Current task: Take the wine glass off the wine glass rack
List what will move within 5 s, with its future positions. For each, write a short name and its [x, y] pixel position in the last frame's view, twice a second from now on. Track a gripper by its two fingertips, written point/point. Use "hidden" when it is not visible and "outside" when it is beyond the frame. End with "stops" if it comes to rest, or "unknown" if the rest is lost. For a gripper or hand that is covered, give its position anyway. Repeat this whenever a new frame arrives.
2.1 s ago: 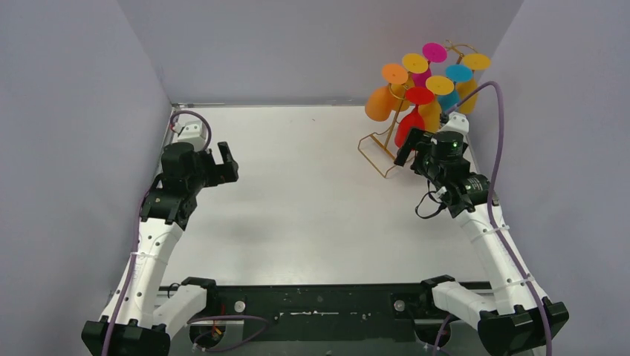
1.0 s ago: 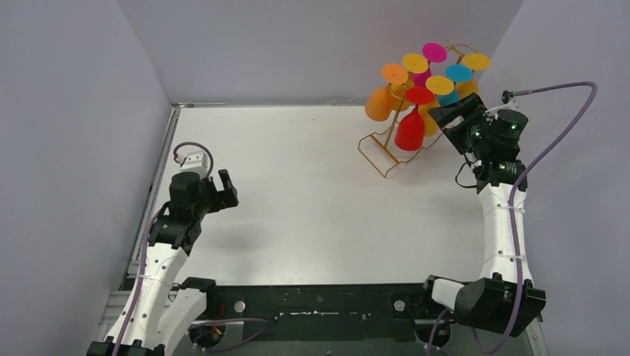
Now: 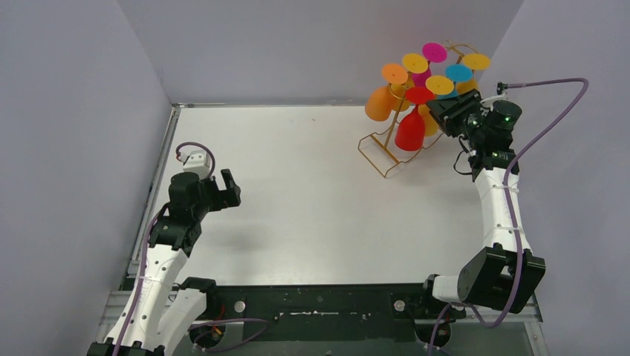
red wine glass: [412, 124] [412, 124] [411, 123] [411, 120] [416, 118] [418, 118] [419, 119] [420, 121] [421, 125] [398, 143] [375, 162]
robot's left gripper: [211, 192]/[238, 188] [212, 193]/[239, 189] [212, 193]/[239, 190] [212, 195]/[240, 191] [212, 194]/[240, 191] [212, 194]/[240, 191] [213, 195]/[240, 191] [212, 195]/[240, 191] [210, 195]/[237, 191] [209, 193]/[236, 186] [248, 182]/[266, 182]
robot's right gripper: [428, 103]/[430, 109] [427, 99]/[430, 107] [429, 92]/[431, 98] [429, 95]/[430, 96] [430, 94]/[430, 94] [431, 94]/[431, 94] [437, 95]/[437, 95] [437, 98]/[437, 99] [439, 102]/[439, 102] [433, 121]/[433, 121] [375, 149]/[375, 149]

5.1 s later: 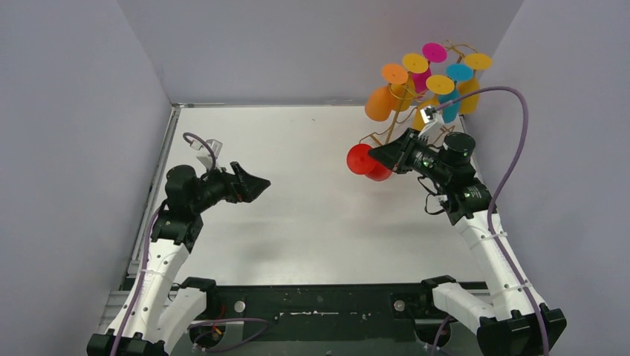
red wine glass: [372, 164] [339, 175] [325, 178] [315, 179] [305, 181] [300, 183] [296, 187] [297, 191] [302, 197] [306, 203] [308, 206]
robot's left gripper: [252, 180]/[269, 181] [291, 187]/[298, 195] [307, 193]/[309, 197] [308, 198]/[309, 199] [306, 199]/[306, 199] [304, 203]/[304, 203] [296, 220]/[296, 220] [294, 231]/[294, 231] [294, 243]/[294, 243] stops
robot's right gripper: [369, 151]/[369, 151] [334, 167]/[334, 167] [320, 174]/[320, 174] [310, 181]/[310, 180] [308, 181]/[309, 181] [305, 182]/[312, 176] [314, 175]/[327, 164] [306, 173]/[320, 161] [307, 174]/[315, 164] [310, 183]/[313, 179] [310, 183]/[311, 181]

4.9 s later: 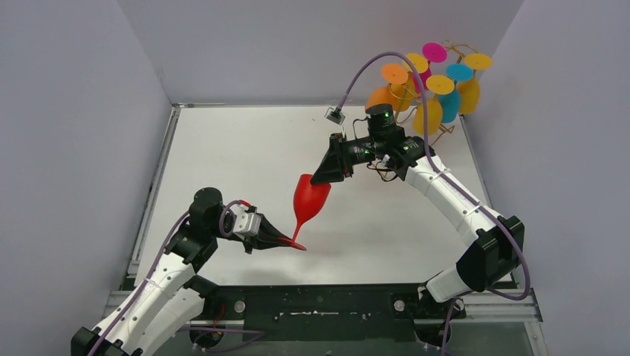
red wine glass: [308, 206] [308, 207] [308, 206] [308, 206] [308, 205] [308, 201] [310, 192] [311, 182] [299, 169] [281, 160] [278, 160]
robot's left gripper: [292, 243]/[292, 243] [291, 245]/[291, 245] [290, 244]/[290, 244] [290, 243]/[290, 243] [289, 242]/[289, 242] [289, 233]/[288, 242] [275, 201]/[287, 228] [229, 185]/[257, 191] [192, 196]/[222, 189] [182, 197]/[212, 187] [181, 196]/[211, 187]
robot's right gripper: [310, 183]/[311, 181] [310, 185]/[311, 183] [310, 185]/[310, 184] [308, 189]/[308, 188] [308, 189]/[308, 188] [307, 189]/[307, 189] [309, 179]/[310, 179] [305, 181]/[305, 181] [287, 165]/[287, 164] [269, 157]/[269, 157] [265, 158]/[269, 156]

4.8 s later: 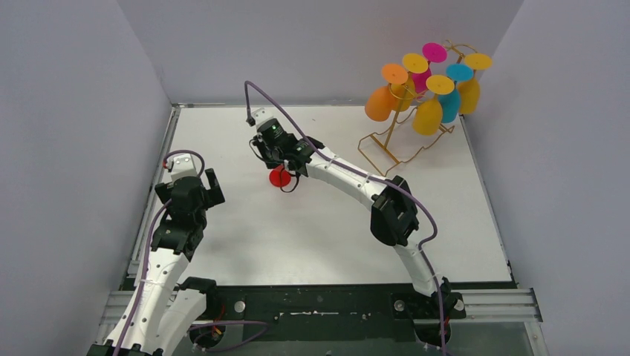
robot's right gripper: [266, 158]/[267, 157] [259, 152]/[268, 147] [282, 148]/[296, 141] [350, 127]/[365, 126] [402, 106]/[418, 111] [435, 92]/[447, 102] [444, 83]/[451, 93] [448, 85]/[452, 93] [447, 85]/[450, 91] stops

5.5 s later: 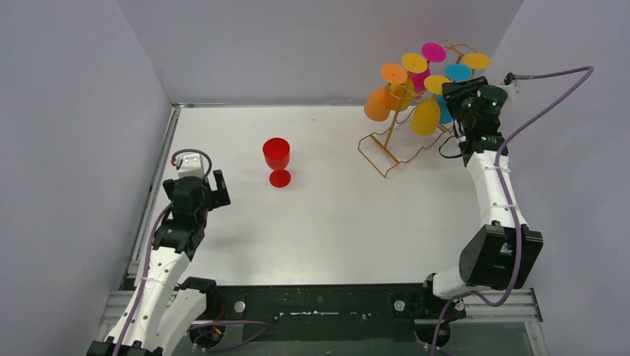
yellow wine glass: [428, 109] [434, 108] [440, 107] [444, 107] [444, 109] [446, 108] [445, 116] [413, 131] [373, 147] [346, 158] [318, 169]
robot's left gripper: [190, 193]/[220, 187] [190, 193]/[220, 187] [190, 193]/[220, 187] [190, 193]/[220, 187] [190, 193]/[220, 188] [190, 193]/[220, 188] [192, 193]/[222, 188] [214, 183]/[242, 181] [253, 175]/[270, 178] [277, 180]/[283, 186] [290, 185]/[292, 189]
robot's right gripper: [445, 85]/[447, 89] [445, 87]/[446, 89] [446, 87]/[446, 87] [450, 88]/[450, 88] [453, 90]/[453, 90] [456, 90]/[456, 90] [459, 98]/[459, 98] [426, 117]/[426, 117] [360, 142]/[360, 142] [321, 162]/[321, 162] [309, 166]/[309, 166]

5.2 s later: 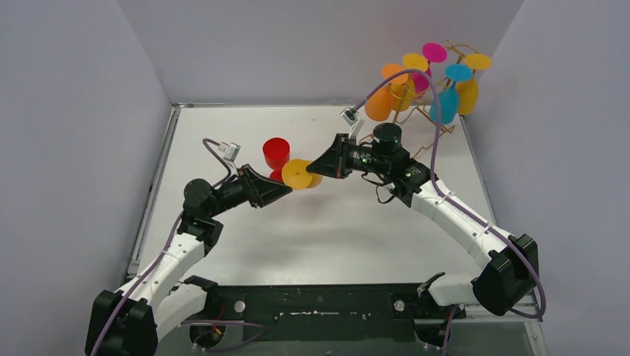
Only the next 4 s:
yellow wine glass: [305, 174] [300, 173] [298, 172] [302, 173] [304, 175] [304, 173] [301, 174] [297, 183] [301, 189]
robot's left gripper: [290, 186]/[292, 187] [291, 184]/[291, 184] [291, 184]/[291, 184] [295, 188]/[295, 188] [299, 191]/[299, 194] [302, 193]/[302, 193] [300, 198]/[300, 198] [295, 223]/[295, 223] [293, 233]/[293, 233]
robot's right gripper: [307, 169]/[307, 169] [305, 171]/[305, 171] [305, 171]/[305, 171] [303, 176]/[303, 176] [302, 178]/[302, 178] [303, 182]/[304, 181] [313, 173]/[322, 165] [320, 161]/[333, 152] [311, 165]/[318, 161]

